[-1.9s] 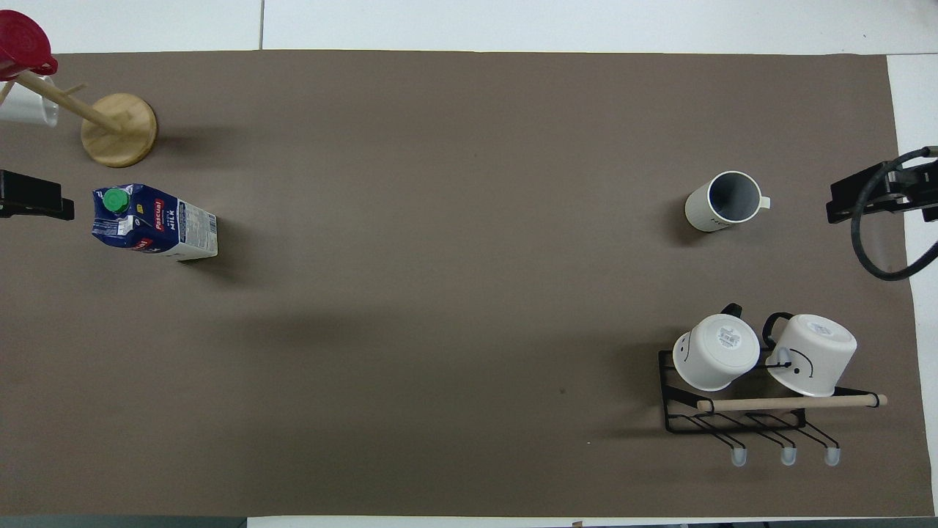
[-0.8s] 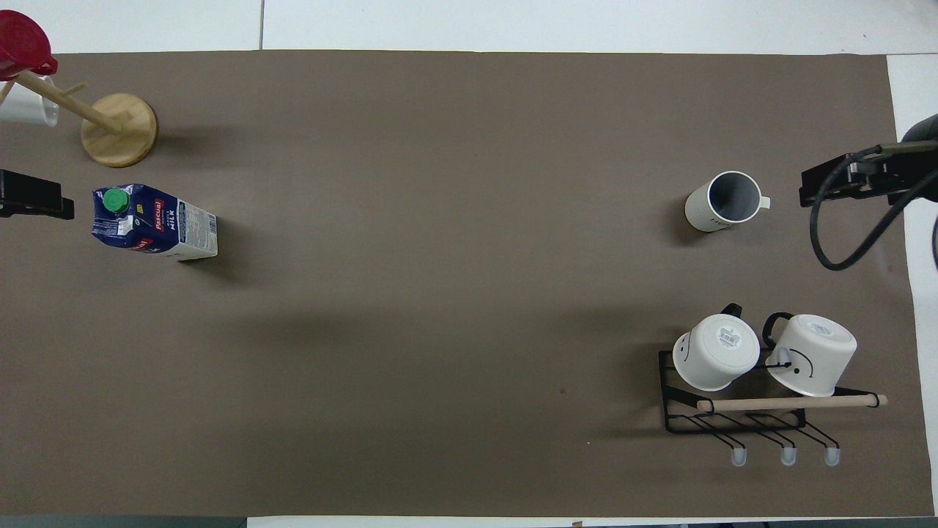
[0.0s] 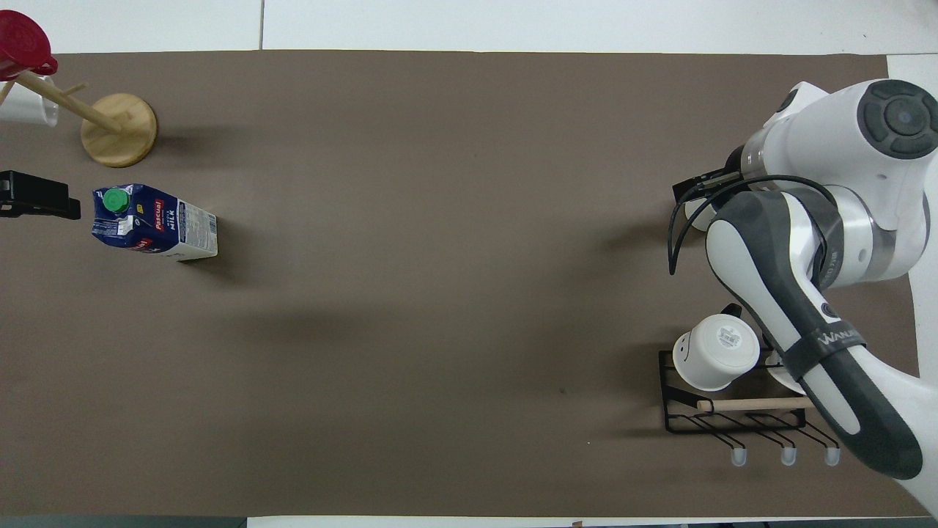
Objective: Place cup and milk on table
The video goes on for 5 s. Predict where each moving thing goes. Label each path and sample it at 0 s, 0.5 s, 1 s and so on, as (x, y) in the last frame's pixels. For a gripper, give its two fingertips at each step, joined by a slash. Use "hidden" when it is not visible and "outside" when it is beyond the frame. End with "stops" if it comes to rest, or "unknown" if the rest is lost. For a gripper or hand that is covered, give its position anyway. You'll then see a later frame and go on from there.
white cup with dark interior: (725, 201) (725, 201) (725, 201) (696, 203) (645, 207) hidden hidden hidden hidden (492, 233) (494, 228)
blue milk carton with green cap: (154, 221) (154, 221) (154, 221) (155, 221) (153, 219) (142, 215) (135, 215) (136, 216) (137, 216) (176, 212) (284, 222)
robot's left gripper: (68, 208)/outside (95, 203)/(22, 213) (140, 205)/(76, 213) (149, 209)/(101, 216) (136, 208)/(104, 213) (114, 203)/(85, 208) (109, 204)/(80, 208) (111, 204)/(81, 209) (111, 204)/(82, 209) (135, 202)/(106, 207) (273, 206)/(244, 213)
robot's right gripper: (744, 178)/(687, 193) (737, 193)/(684, 209) (714, 206)/(701, 210) (696, 202)/(693, 203) (581, 211)/(578, 212) (469, 215)/(466, 215) (459, 224)/(456, 225) (470, 231)/(468, 231) (483, 235)/(468, 236) (592, 193)/(532, 189) (711, 185)/(639, 181)

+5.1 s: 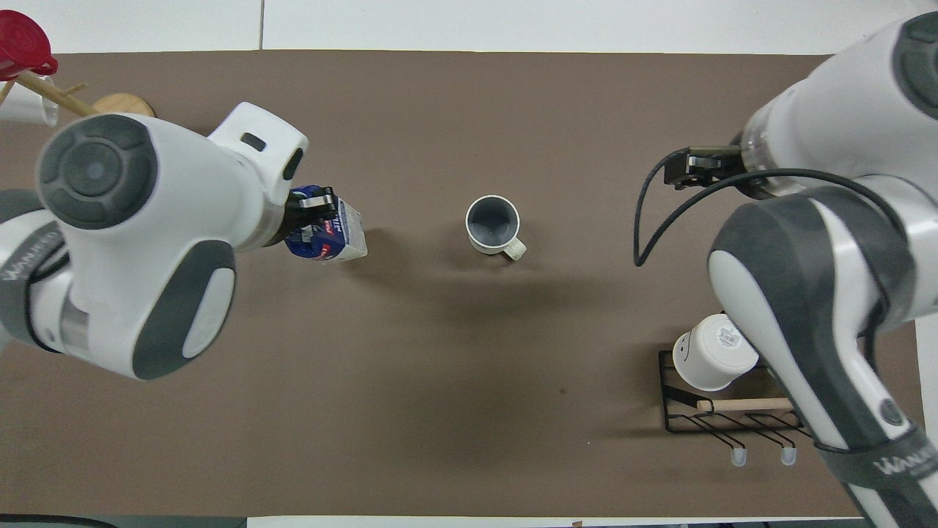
blue milk carton with green cap: (324, 226) (396, 229) (417, 222) (429, 221) stops
robot's left gripper: (315, 214)/(287, 221) (397, 217)/(370, 224) (426, 206)/(399, 211) (435, 213)/(408, 218) (433, 218)/(406, 223) (442, 217)/(397, 225) (449, 212)/(386, 224) (389, 198)/(322, 214) (242, 185)/(173, 196) (133, 200)/(58, 209) (82, 203)/outside
robot's right gripper: (755, 185)/(680, 181) (929, 227)/(839, 222) outside/(867, 219) outside/(860, 224) stops

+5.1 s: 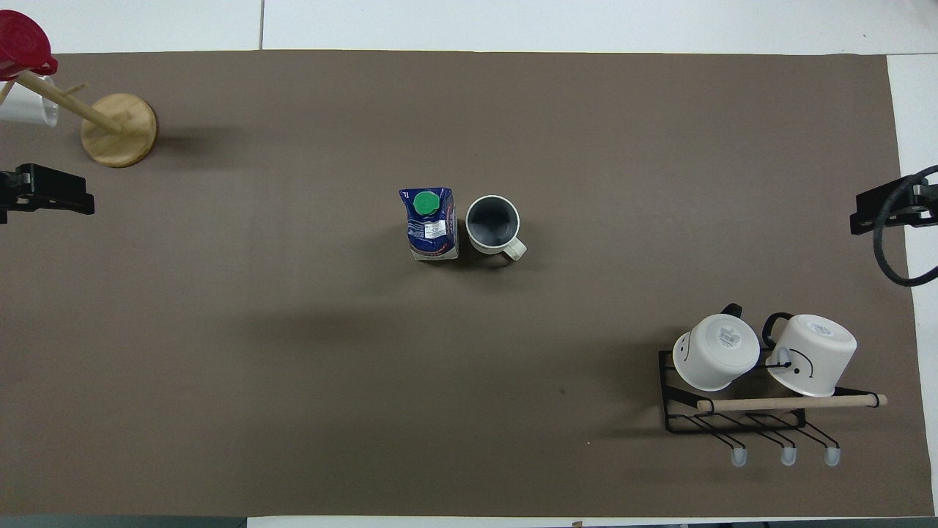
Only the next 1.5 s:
robot's left gripper: (82, 202)/(1, 212) (65, 206)/outside (53, 216)/outside (54, 215)/outside

